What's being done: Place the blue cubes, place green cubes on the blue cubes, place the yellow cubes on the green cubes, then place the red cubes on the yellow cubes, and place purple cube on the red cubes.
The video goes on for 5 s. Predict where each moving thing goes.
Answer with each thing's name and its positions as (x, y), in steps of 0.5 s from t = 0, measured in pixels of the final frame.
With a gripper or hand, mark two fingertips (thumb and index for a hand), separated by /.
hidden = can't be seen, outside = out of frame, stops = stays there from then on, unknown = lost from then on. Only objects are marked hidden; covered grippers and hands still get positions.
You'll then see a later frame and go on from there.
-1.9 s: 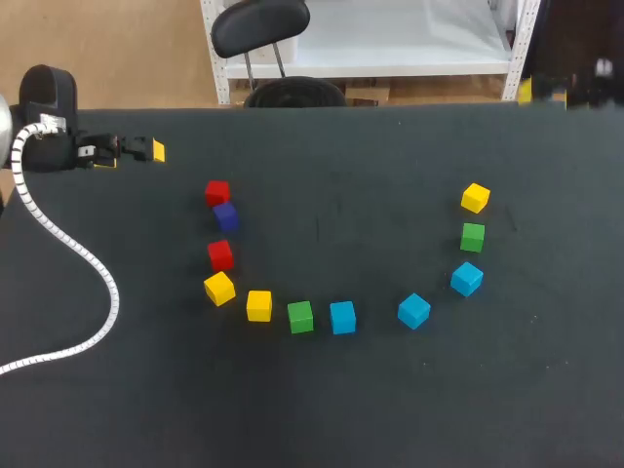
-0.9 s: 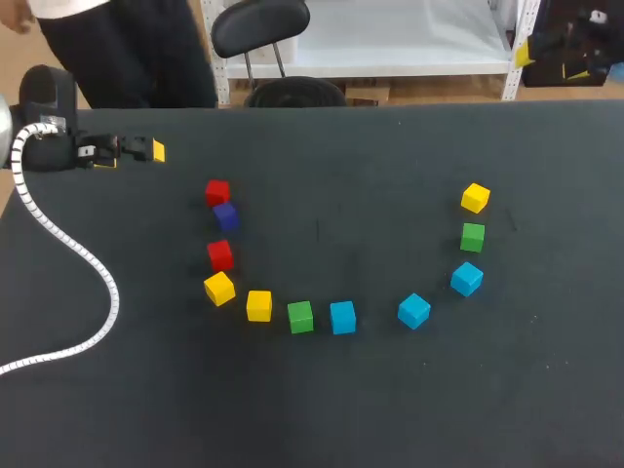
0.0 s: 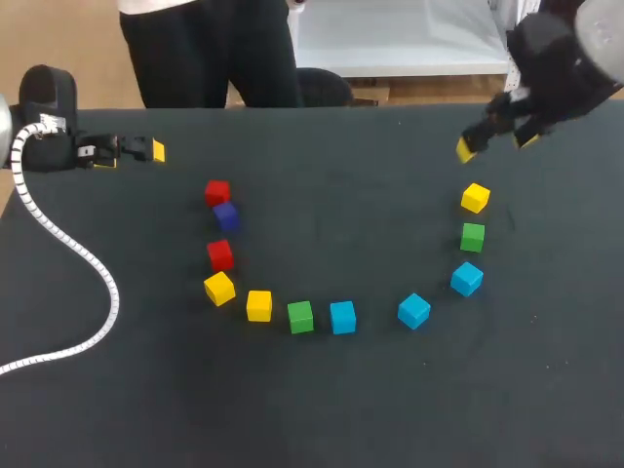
robot's left gripper: (114, 161)/(159, 155) (114, 161)/(159, 155) (114, 161)/(159, 155) (114, 161)/(159, 155) (114, 161)/(159, 155) (151, 155)/(195, 171) (182, 172)/(214, 202) (191, 171)/(219, 199) (231, 164)/(252, 205) (293, 183)/(299, 227) (290, 175)/(301, 219)
robot's right gripper: (466, 156)/(517, 143) (430, 198)/(477, 180) (408, 224)/(452, 206) (398, 229)/(441, 210) (406, 216)/(450, 199) stops

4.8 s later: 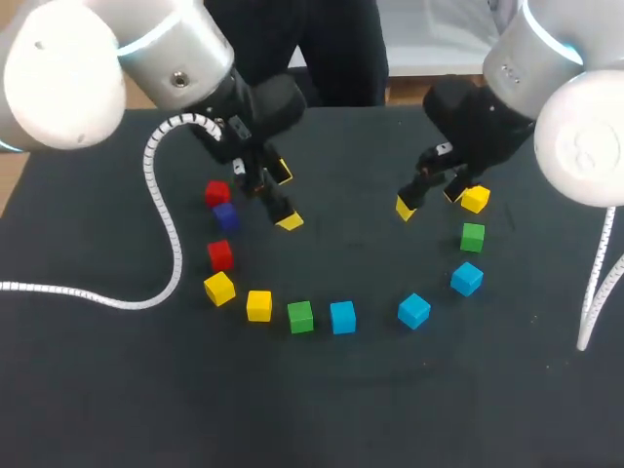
hand on the left: outside outside outside outside outside (154, 4)/(148, 10) (181, 43)/(173, 50) (207, 82)/(197, 90) (226, 109)/(214, 118) (215, 90)/(206, 96) (214, 78)/(205, 78)
robot's left gripper: (285, 180)/(295, 222) (292, 181)/(304, 224) (277, 191)/(286, 231) (277, 192)/(287, 233) (258, 194)/(267, 240) stops
robot's right gripper: (406, 216)/(450, 199) (406, 216)/(450, 199) (406, 216)/(450, 199) (406, 216)/(450, 199) (406, 216)/(450, 199) (406, 216)/(450, 199) (406, 216)/(450, 199) (406, 216)/(450, 199) (408, 252)/(455, 226) (419, 305)/(462, 274) (408, 335)/(449, 298)

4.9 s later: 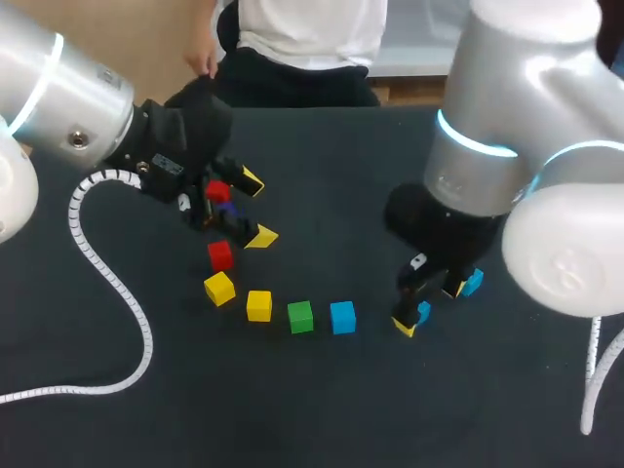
light blue cube: (414, 311) (414, 311) (414, 311) (414, 311) (414, 311) (414, 311) (414, 311) (414, 311) (412, 312) (409, 302) (409, 276)
hand on the left: (214, 76)/(205, 76) (216, 84)/(208, 85) (205, 83)/(193, 85) (192, 94)/(177, 98) (183, 110)/(166, 117) stops
hand on the right: outside outside outside (352, 110)/(374, 116) (369, 114)/(379, 123) stops
robot's right gripper: (409, 331)/(450, 295) (413, 345)/(451, 306) (411, 347)/(447, 307) (405, 344)/(440, 305) (414, 332)/(430, 314) (405, 331)/(439, 293) (402, 332)/(435, 294) (399, 329)/(431, 294) (411, 319)/(422, 306) (403, 309)/(415, 297) (406, 284)/(418, 272)

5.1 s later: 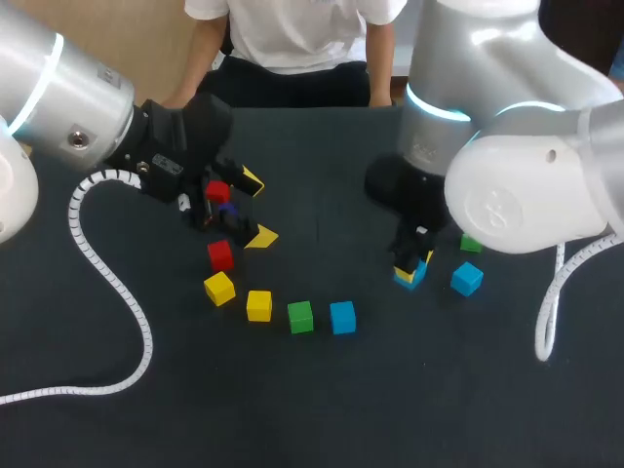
light blue cube: (409, 273) (413, 262) (414, 254) (413, 251) (414, 249) (415, 248) (394, 236) (376, 227) (366, 220) (363, 221) (364, 233)
robot's right gripper: (408, 279)/(420, 267) (415, 266)/(419, 250) (421, 255)/(421, 239) (417, 257)/(414, 240) (420, 256)/(418, 239) (420, 256)/(418, 238) (398, 241)/(395, 223) (374, 233)/(370, 215) (368, 226)/(364, 210) (366, 226)/(362, 210) (368, 239)/(365, 223)

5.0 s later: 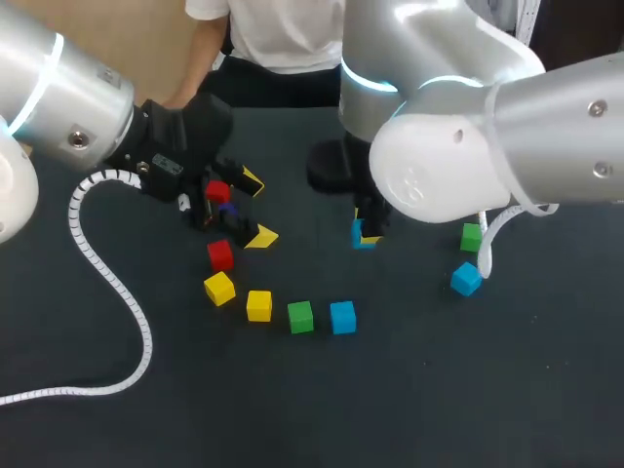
light blue cube: (364, 234) (364, 242) (361, 241) (358, 244) (357, 240) (355, 237) (354, 234) stops
robot's right gripper: (368, 240)/(364, 224) (368, 248)/(365, 232) (364, 247)/(362, 231) (361, 250)/(359, 235) (360, 247)/(358, 232) (357, 246)/(355, 231) (358, 241)/(356, 226) (355, 237)/(352, 223) stops

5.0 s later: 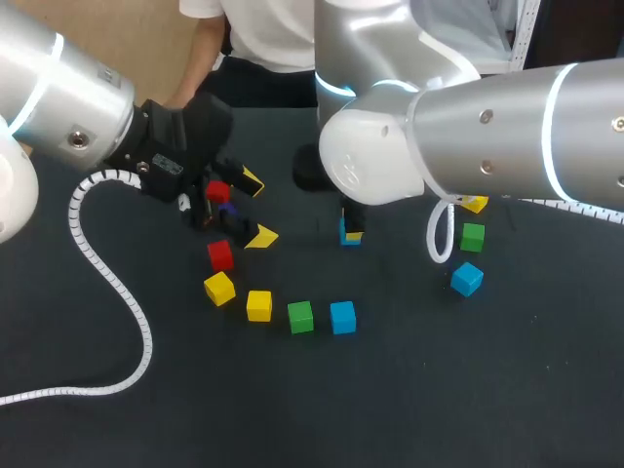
robot's right gripper: (353, 237)/(351, 223) (351, 236)/(349, 222) (352, 232)/(350, 219) (352, 235)/(350, 221) (352, 241)/(349, 217) (355, 237)/(353, 196) (376, 232)/(374, 199) (379, 224)/(379, 221) (373, 225)/(373, 225) stops

